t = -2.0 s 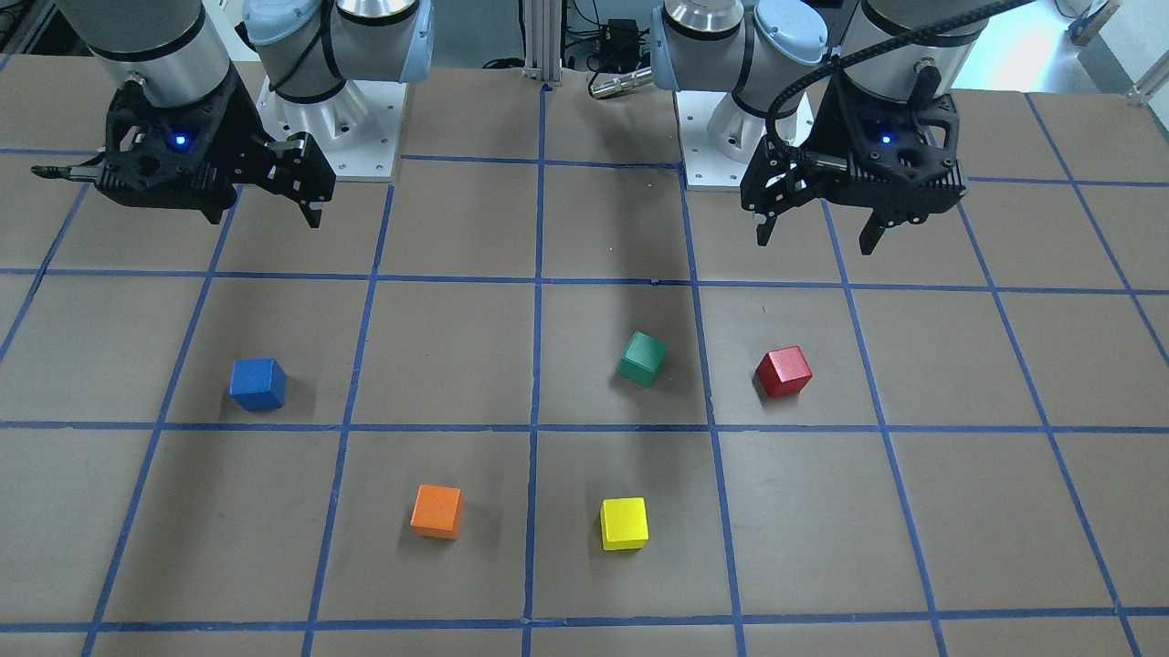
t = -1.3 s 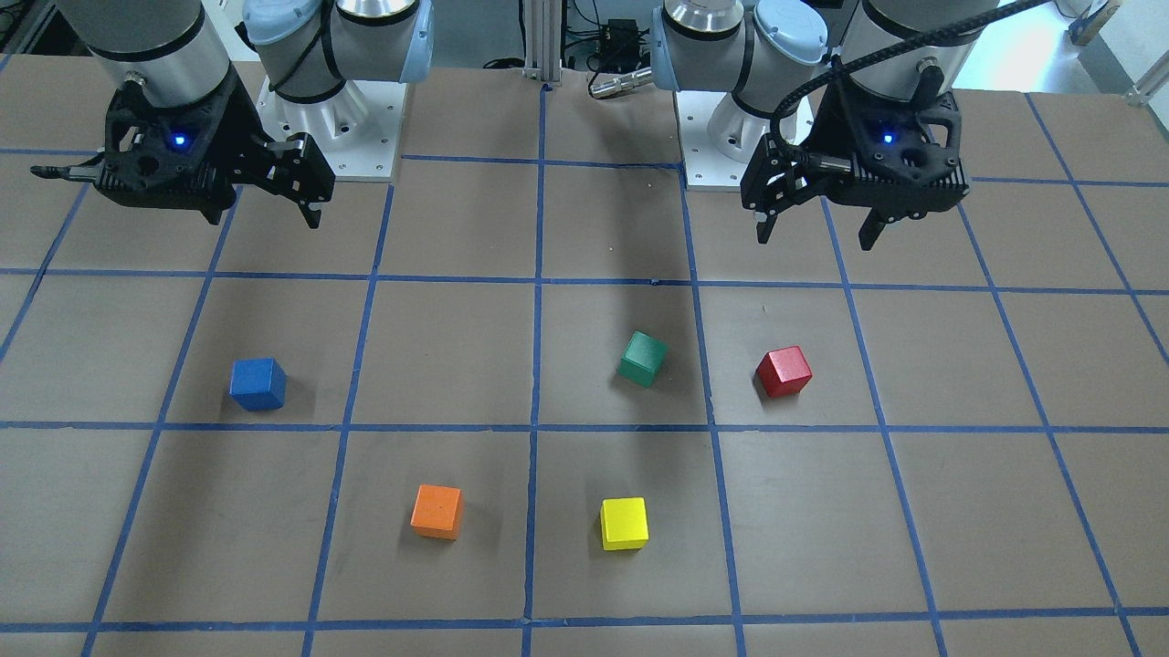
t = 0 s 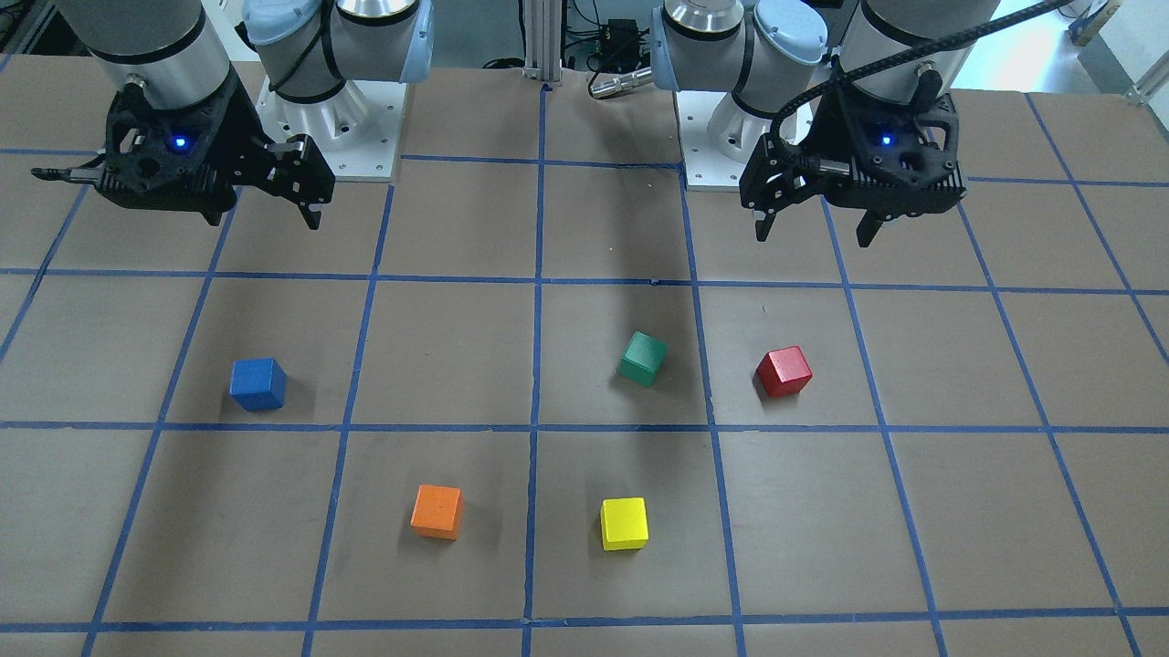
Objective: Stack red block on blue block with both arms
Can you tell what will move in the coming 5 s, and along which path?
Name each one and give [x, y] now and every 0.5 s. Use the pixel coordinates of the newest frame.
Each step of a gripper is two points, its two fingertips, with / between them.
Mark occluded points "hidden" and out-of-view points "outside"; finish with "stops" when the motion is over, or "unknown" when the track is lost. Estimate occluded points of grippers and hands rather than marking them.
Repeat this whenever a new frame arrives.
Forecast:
red block: [784, 370] [784, 370] [784, 370] [784, 370] [784, 371] [787, 373] [753, 379] [665, 392] [578, 404] [548, 420] [530, 432]
robot's left gripper: [854, 243]/[763, 237] [856, 241]/[764, 235] [891, 276]/[806, 271] [875, 344]/[803, 341] [835, 363]/[774, 364] [814, 368]/[760, 372] [807, 377]/[772, 379] [740, 396]/[700, 393] [602, 406]/[560, 406] [552, 433]/[513, 436] [548, 434]/[509, 437]

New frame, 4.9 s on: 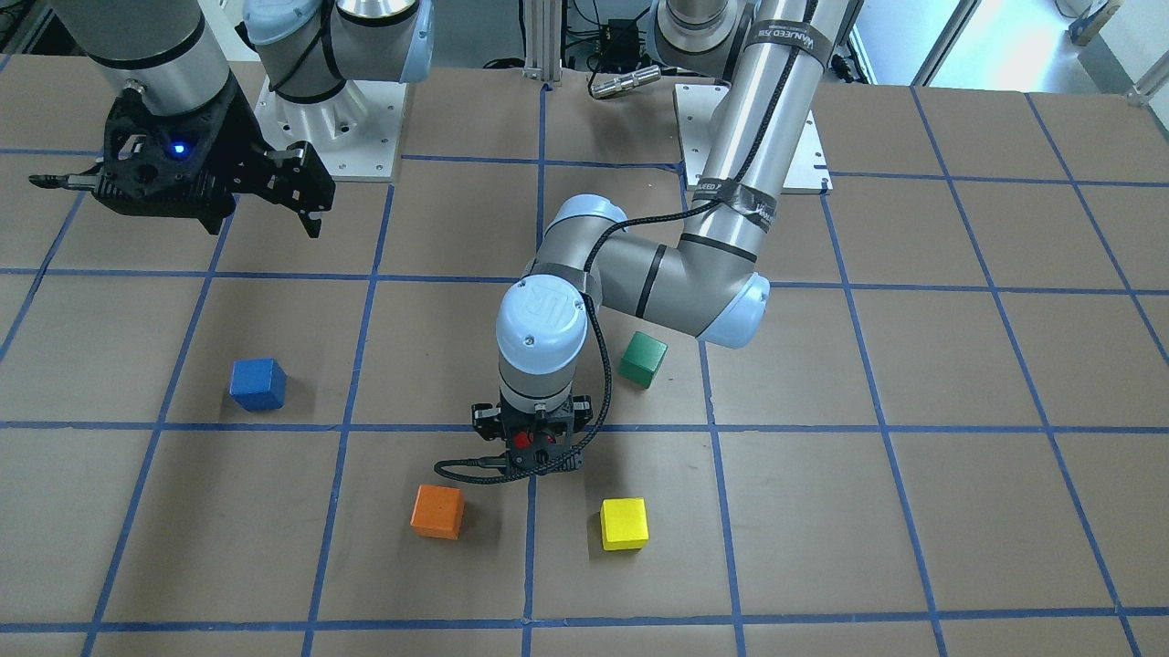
robot's left gripper: [550, 437]/[511, 440] [548, 423]/[510, 425] [556, 427]/[512, 430] [616, 415]/[544, 420] [750, 342]/[666, 336] [821, 248]/[732, 239] [855, 254]/[765, 249] stops
robot's right gripper: [315, 231]/[224, 228] [319, 235]/[230, 234] [324, 241]/[237, 239] [329, 245]/[243, 243] [352, 281]/[266, 283] [451, 361]/[369, 371] [511, 398]/[436, 411] [546, 400]/[478, 415] [564, 402]/[499, 419] [563, 406]/[502, 422] [552, 410]/[514, 419]

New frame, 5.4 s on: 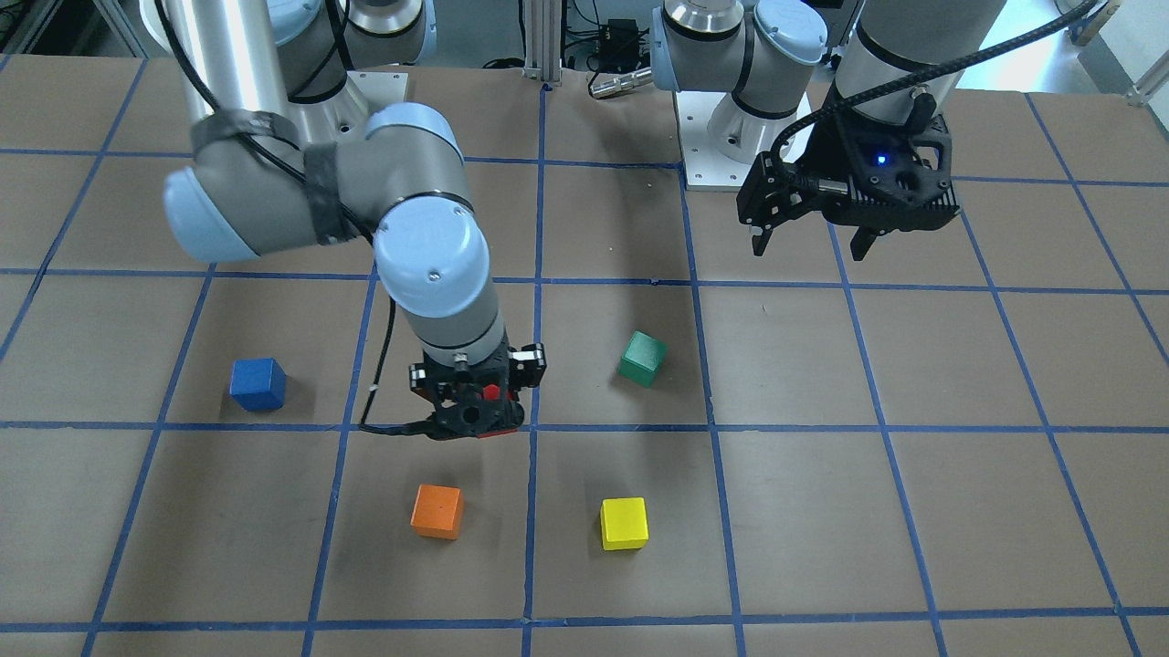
red block: [495, 409] [393, 389] [291, 370] [239, 360] stops
robot's right gripper: [503, 389]/[459, 396] [353, 348]/[305, 351] [275, 338]/[229, 339] [263, 351]/[219, 353] [266, 346]/[223, 351] [265, 348]/[222, 353] [263, 353]/[220, 357] [263, 354]/[221, 359] [266, 353]/[216, 358] [262, 346]/[188, 352] [235, 305]/[152, 305]

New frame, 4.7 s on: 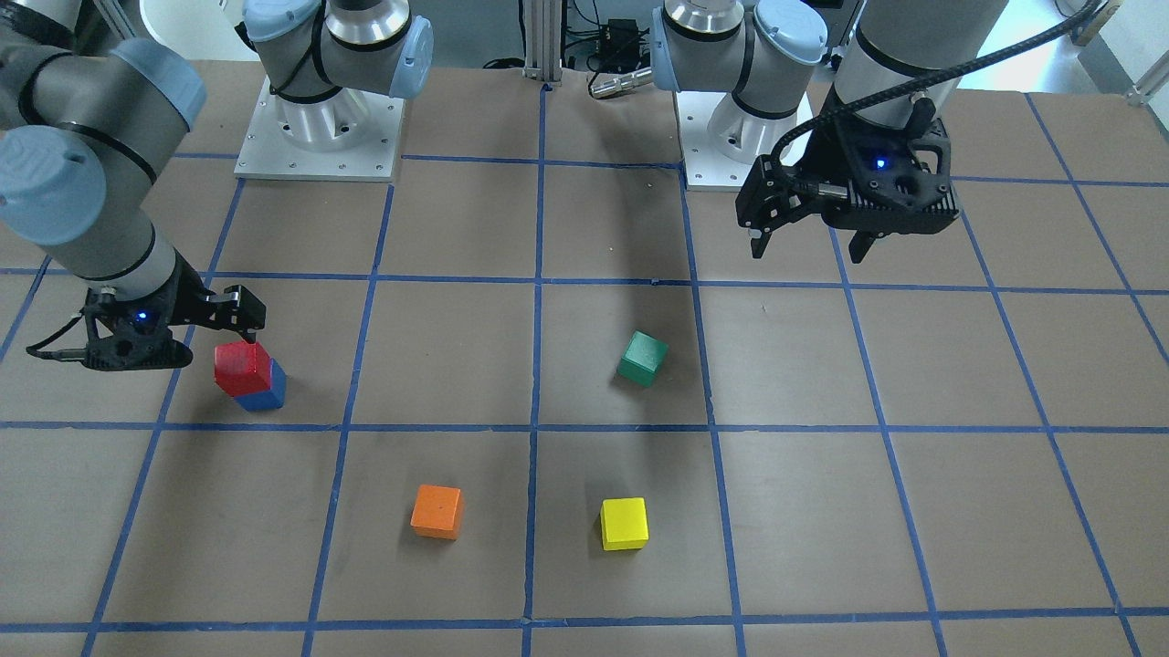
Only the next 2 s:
robot's right gripper: [250, 336]/[173, 340] [241, 276]/[152, 274] [320, 247]/[229, 245] [325, 235]/[233, 234] [313, 235]/[222, 233]

